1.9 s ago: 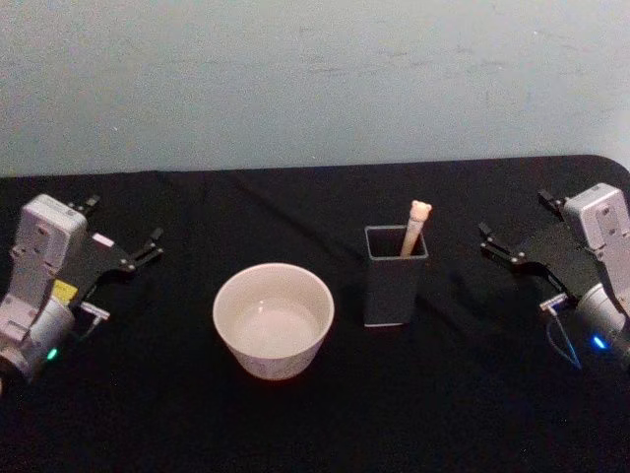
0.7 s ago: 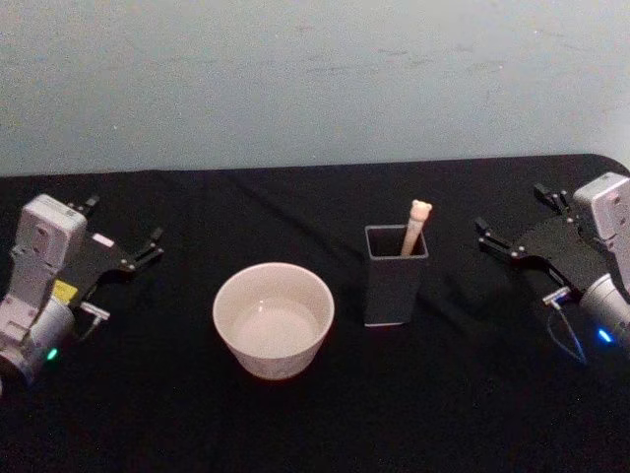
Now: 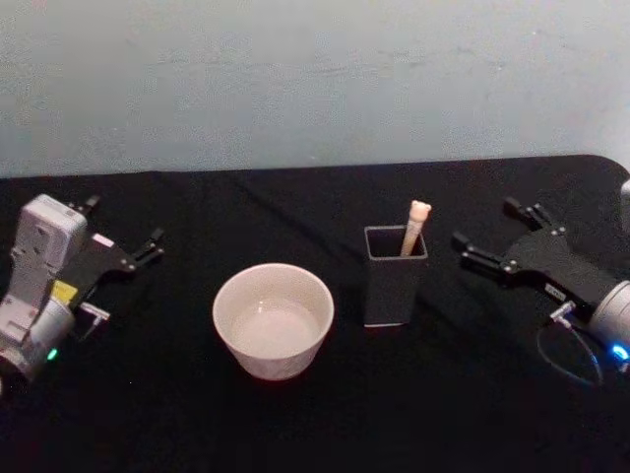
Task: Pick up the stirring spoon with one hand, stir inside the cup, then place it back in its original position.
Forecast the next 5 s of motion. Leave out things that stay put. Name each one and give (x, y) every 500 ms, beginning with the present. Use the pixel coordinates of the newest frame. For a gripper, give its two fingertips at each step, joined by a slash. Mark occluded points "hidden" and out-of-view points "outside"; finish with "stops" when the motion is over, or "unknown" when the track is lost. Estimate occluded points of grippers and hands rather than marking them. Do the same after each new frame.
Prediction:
metal spoon with cream bear handle: (405, 258) (405, 258) (405, 258) (405, 258) (405, 258) (406, 257) (409, 256) (408, 250) (413, 218) (398, 183) (366, 182)
robot's right gripper: (458, 238)/(507, 205) (413, 235)/(457, 205) (397, 225)/(439, 199) (396, 224)/(438, 199) (398, 222)/(436, 200) (407, 216)/(427, 205) (414, 214)/(424, 208) (412, 210)/(421, 204) (424, 171)/(434, 166) (425, 119)/(435, 115) (374, 121)/(384, 116)

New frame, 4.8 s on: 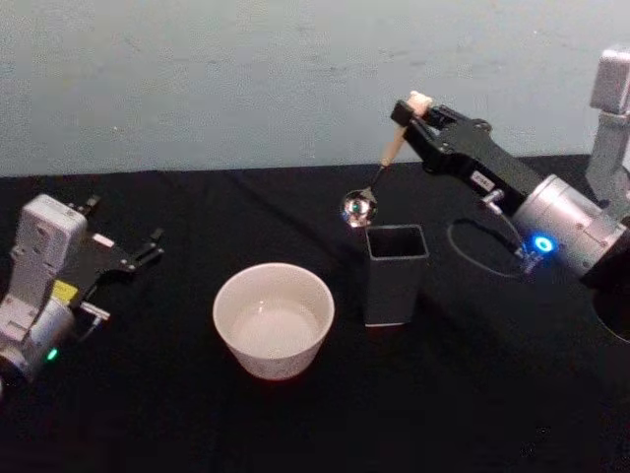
metal spoon with cream bear handle: (385, 163) (337, 211) (294, 257) (273, 289) (268, 274) (296, 265) (291, 300) (278, 282) (265, 264) (293, 268) (274, 305)
robot's right gripper: (401, 109)/(411, 105) (332, 157)/(342, 150) (291, 214)/(299, 205) (262, 251)/(270, 240) (258, 232)/(267, 223) (287, 222)/(296, 212) (281, 257)/(289, 246) (241, 263)/(249, 251) (251, 223)/(260, 212) (283, 226)/(292, 216) (261, 263)/(269, 252)

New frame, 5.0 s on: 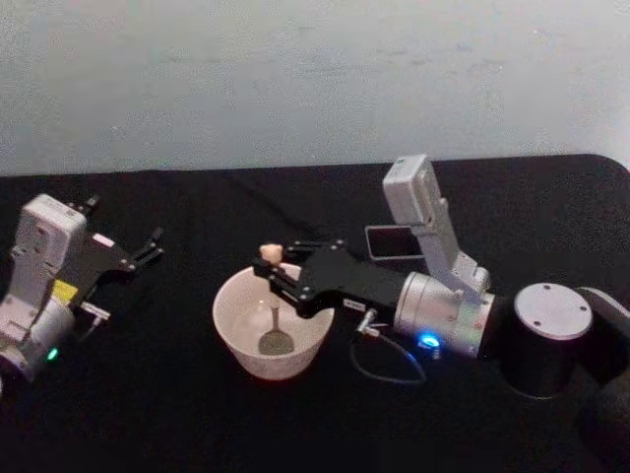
metal spoon with cream bear handle: (274, 305) (257, 278) (278, 264) (288, 288) (265, 310) (266, 288) (283, 270) (294, 252) (328, 217) (379, 175) (408, 174)
robot's right gripper: (261, 263)/(269, 252) (239, 240)/(248, 230) (266, 216)/(275, 207) (276, 245)/(285, 235) (250, 268)/(259, 257) (252, 244)/(261, 234) (274, 226)/(284, 216) (283, 211)/(293, 203) (321, 158)/(332, 153) (393, 115)/(405, 111) (427, 118)/(438, 114)

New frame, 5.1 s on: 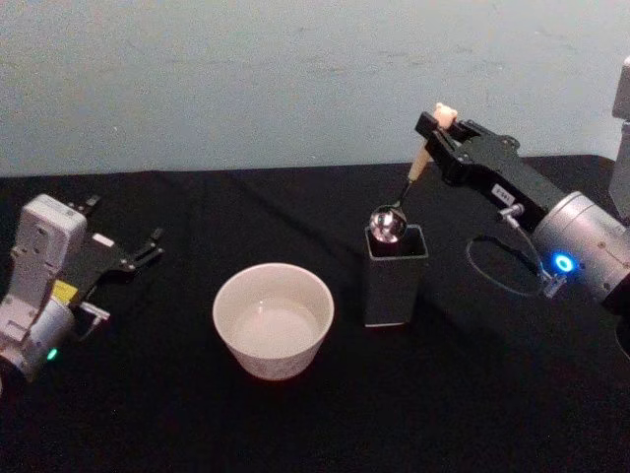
metal spoon with cream bear handle: (413, 176) (407, 206) (406, 230) (407, 246) (407, 250) (406, 253) (404, 258) stops
robot's right gripper: (427, 123)/(439, 119) (419, 151)/(430, 148) (413, 182)/(424, 179) (412, 195)/(423, 192) (411, 200)/(422, 197) (411, 199)/(423, 196) (399, 201)/(431, 191) (392, 204)/(440, 190) (423, 145)/(482, 129) (459, 197)/(520, 185) (458, 228)/(516, 217)

